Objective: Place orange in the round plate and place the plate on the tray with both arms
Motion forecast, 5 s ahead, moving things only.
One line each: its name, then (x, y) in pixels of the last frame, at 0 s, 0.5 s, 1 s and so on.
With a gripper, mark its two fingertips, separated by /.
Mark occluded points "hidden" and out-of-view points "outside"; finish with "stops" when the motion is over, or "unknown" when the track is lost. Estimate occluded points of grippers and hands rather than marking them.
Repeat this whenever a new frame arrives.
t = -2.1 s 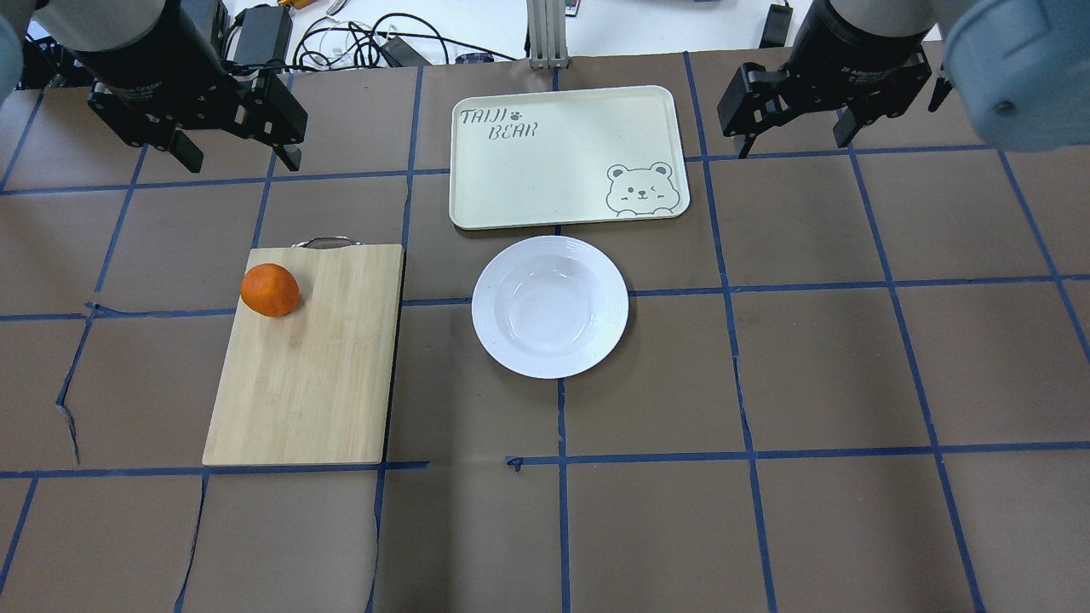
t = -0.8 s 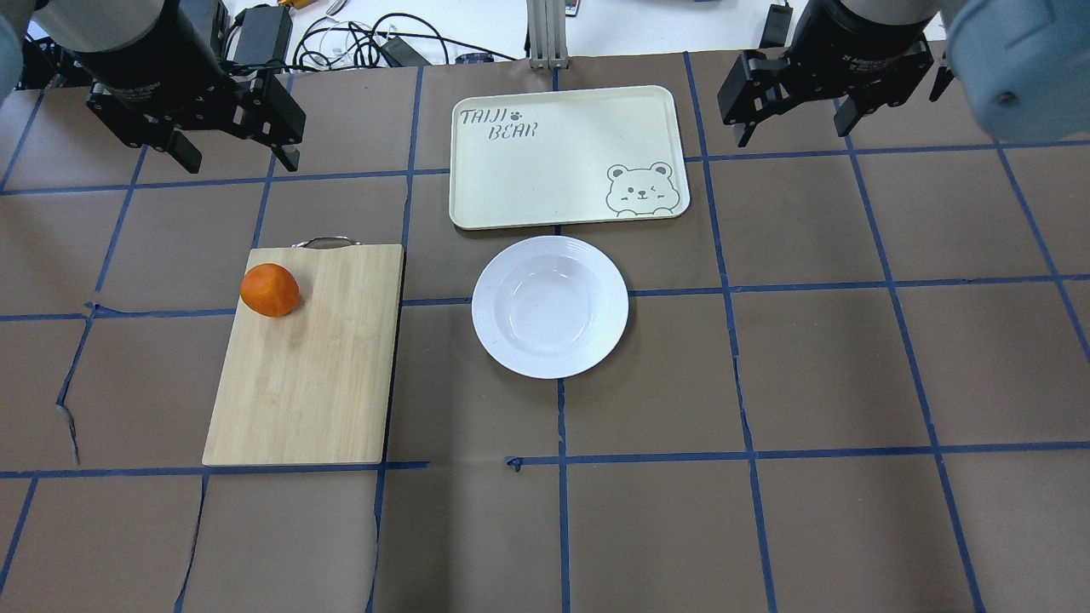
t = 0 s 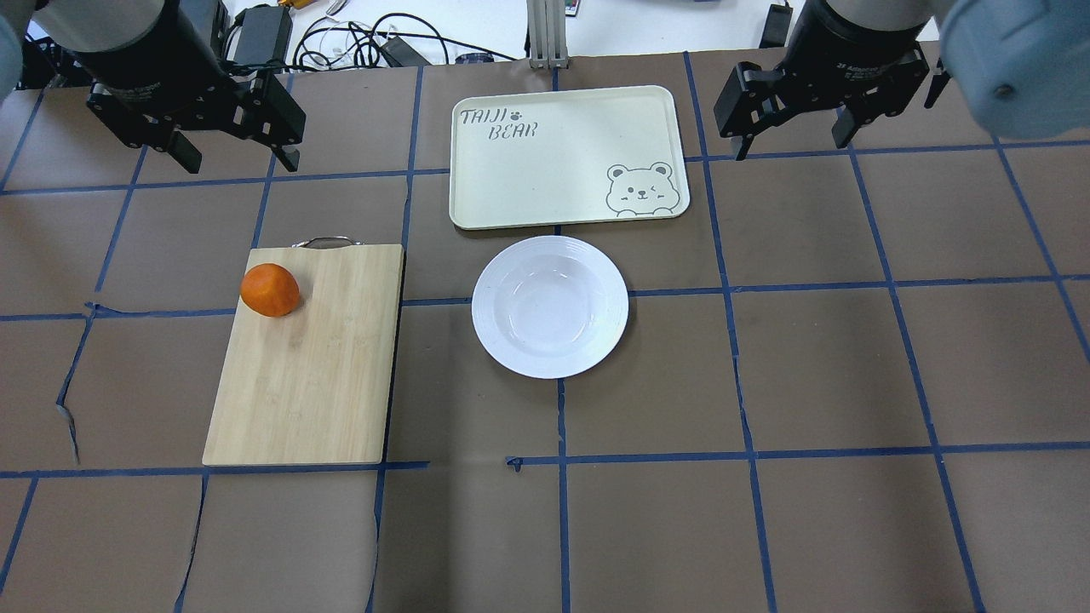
orange: (269, 289) (269, 289) (269, 289) (269, 289) (272, 287) (294, 268) (315, 248) (435, 245) (528, 293) (537, 298) (538, 297)
robot's left gripper: (200, 167)/(290, 164) (197, 168)/(285, 165) (194, 225)/(269, 219) (211, 276)/(275, 275) (230, 297)/(287, 297) (238, 287)/(279, 288) (284, 261)/(326, 255) (424, 259)/(464, 237) (512, 310)/(550, 287) (516, 312)/(565, 279) (430, 242)/(484, 206)
robot's right gripper: (740, 151)/(832, 141) (743, 138)/(837, 128) (741, 120)/(834, 111) (743, 120)/(837, 111) (745, 121)/(838, 112) (747, 127)/(840, 116) (750, 123)/(843, 113) (749, 123)/(843, 112) (750, 123)/(843, 113) (750, 126)/(843, 117) (710, 133)/(793, 138)

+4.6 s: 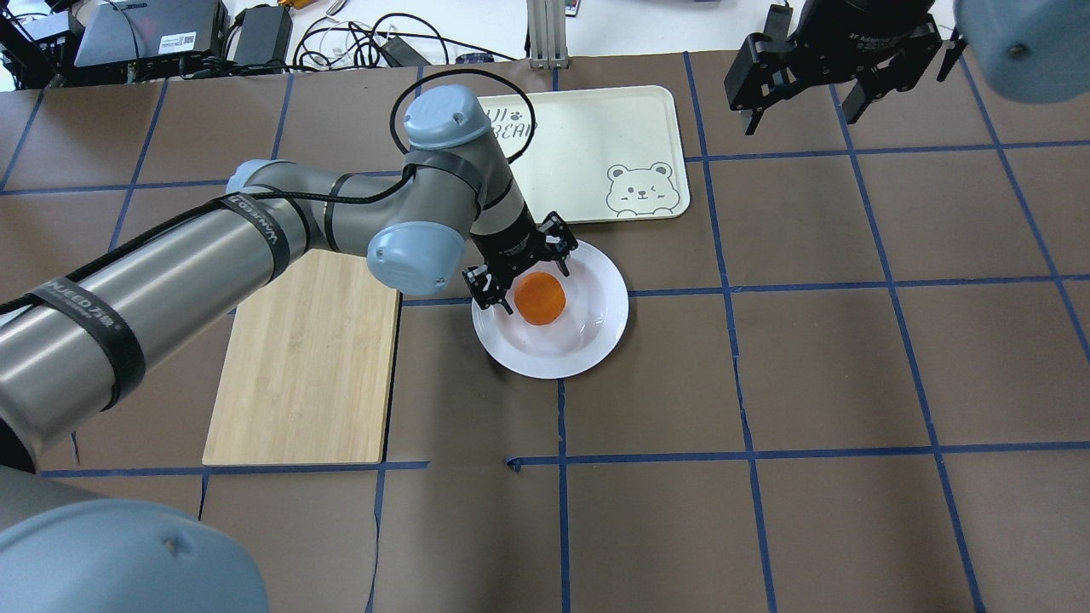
orange: (538, 298) (538, 297) (538, 297) (538, 296) (538, 296) (538, 296) (538, 296) (538, 296) (538, 293) (530, 269) (522, 244)
white round plate: (550, 306) (550, 306) (550, 306) (550, 306) (550, 306) (550, 306) (550, 306) (551, 306) (552, 303) (550, 285) (548, 263)
robot's left gripper: (510, 305)/(560, 271) (417, 237)/(473, 201) (314, 189)/(384, 163) (274, 153)/(353, 131) (257, 172)/(341, 151) (245, 198)/(331, 180) stops
robot's right gripper: (749, 127)/(842, 118) (702, 134)/(783, 142) (644, 185)/(708, 200) (606, 271)/(658, 285) (579, 302)/(629, 318) (579, 310)/(627, 331) (581, 313)/(620, 335) (588, 320)/(608, 331) (594, 314)/(602, 319) (595, 275)/(603, 279) (597, 265)/(602, 268)

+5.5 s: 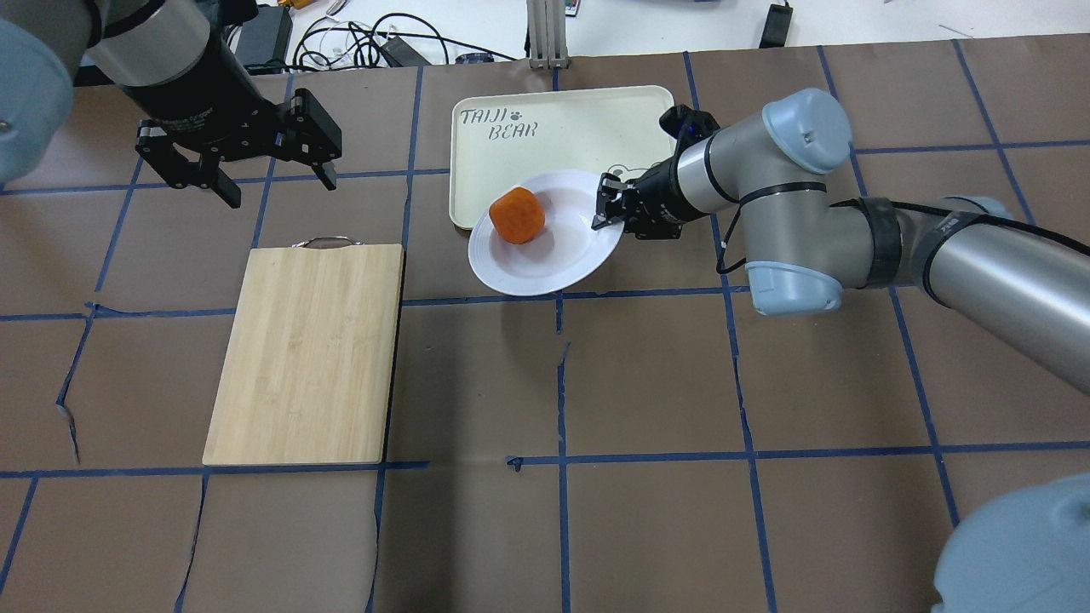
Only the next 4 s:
orange: (516, 215) (501, 133) (529, 119) (546, 131) (548, 138) stops
white round plate: (545, 233) (536, 142) (561, 128) (574, 145) (574, 155) (574, 163) stops
robot's right gripper: (596, 222)/(601, 225) (582, 128)/(588, 131) (617, 119)/(622, 122) (618, 143)/(622, 147) (616, 150)/(621, 154) (620, 130)/(652, 156) (694, 118)/(747, 127) (779, 141)/(856, 137) (765, 160)/(855, 156)

